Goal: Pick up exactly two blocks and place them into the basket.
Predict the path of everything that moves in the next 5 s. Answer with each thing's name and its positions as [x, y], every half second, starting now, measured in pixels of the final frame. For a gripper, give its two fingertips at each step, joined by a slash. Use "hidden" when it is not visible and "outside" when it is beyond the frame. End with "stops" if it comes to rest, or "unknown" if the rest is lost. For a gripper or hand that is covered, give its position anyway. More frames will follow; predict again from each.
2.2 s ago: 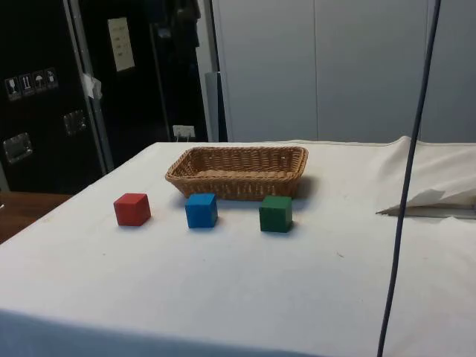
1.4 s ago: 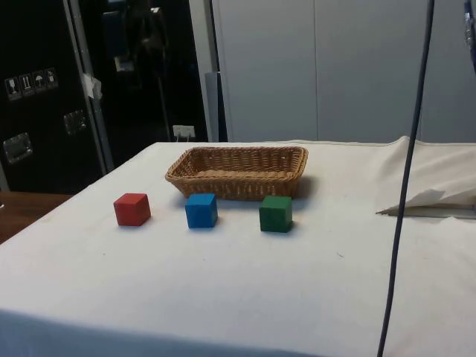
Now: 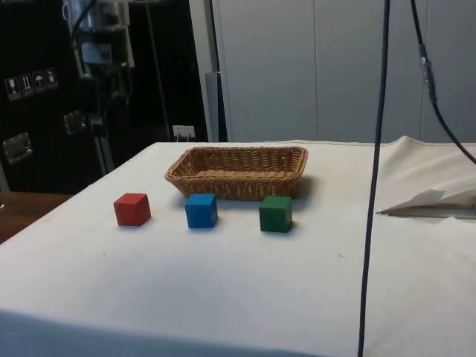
red block: [132, 210] [132, 210] [132, 210] [132, 210] [132, 210] [132, 210] [132, 210] [132, 210] [132, 210] [135, 188] [148, 163]
robot gripper: [100, 136]/[123, 123] [104, 163]/[125, 147] [111, 187]/[134, 167] [107, 207]/[130, 187] [113, 205]/[135, 188] [116, 208]/[136, 190] [117, 213]/[135, 195] [117, 218]/[133, 199] [120, 219]/[133, 202] [122, 197]/[134, 182] [136, 171]/[148, 158]

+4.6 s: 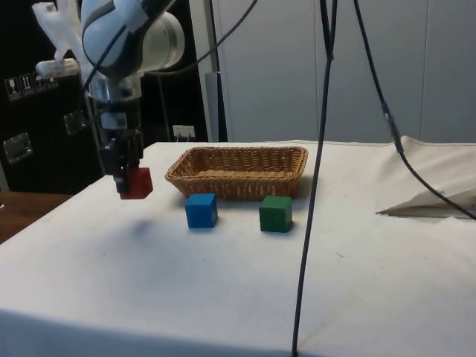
red block: [135, 183] [151, 158] [169, 157] [187, 156] [205, 155] [207, 168] stops
robot gripper: [123, 192]/[135, 177] [139, 166]/[151, 153] [158, 165]/[169, 152] [177, 163]/[188, 151] [196, 162]/[206, 150] [198, 170]/[209, 157] [197, 170]/[210, 156] [194, 152]/[205, 142] [190, 134]/[197, 126] [184, 130]/[190, 121] [181, 133]/[189, 123]

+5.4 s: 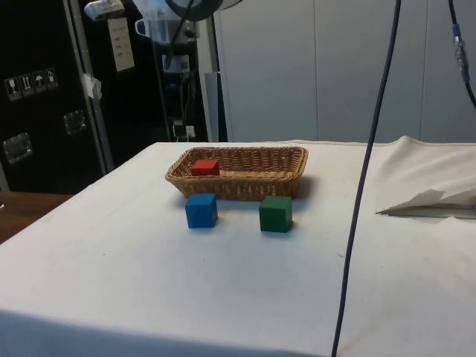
robot gripper: [179, 135]/[189, 125] [181, 138]/[194, 127] [185, 144]/[200, 133] [188, 162]/[205, 147] [189, 183]/[208, 164] [183, 194]/[203, 175] [185, 206]/[201, 186] [186, 218]/[199, 196] [187, 221]/[198, 199] [188, 217]/[196, 197] [189, 213]/[194, 194]

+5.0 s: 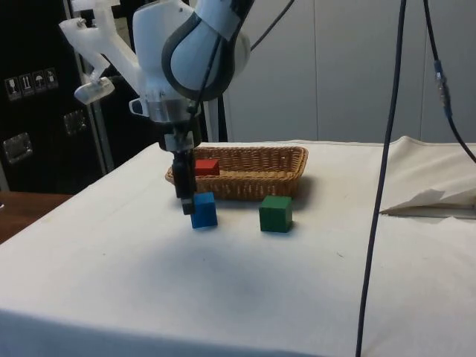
blue block: [203, 210] [203, 210] [205, 204] [205, 203] [205, 203] [205, 203] [206, 204] [206, 205] [209, 205] [205, 196] [200, 173]
robot gripper: [189, 213]/[194, 194] [194, 215]/[197, 195] [203, 216]/[202, 195] [206, 216]/[204, 195] [207, 216]/[206, 196] [205, 211]/[204, 191] [208, 212]/[206, 192] [206, 213]/[205, 193] [204, 212]/[205, 195] [199, 203]/[202, 187] [193, 179]/[197, 163]

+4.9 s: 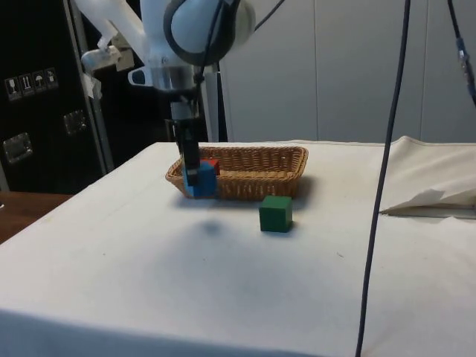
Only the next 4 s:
blue block: [199, 178] [200, 151] [208, 136] [220, 130] [235, 144] [246, 157] [252, 167] stops
robot gripper: [193, 184]/[196, 169] [193, 155]/[197, 141] [200, 139]/[205, 127] [212, 133]/[216, 122] [227, 148]/[230, 137] [238, 161]/[240, 149] [246, 169]/[247, 156] [243, 161]/[245, 149] [238, 150]/[241, 139]

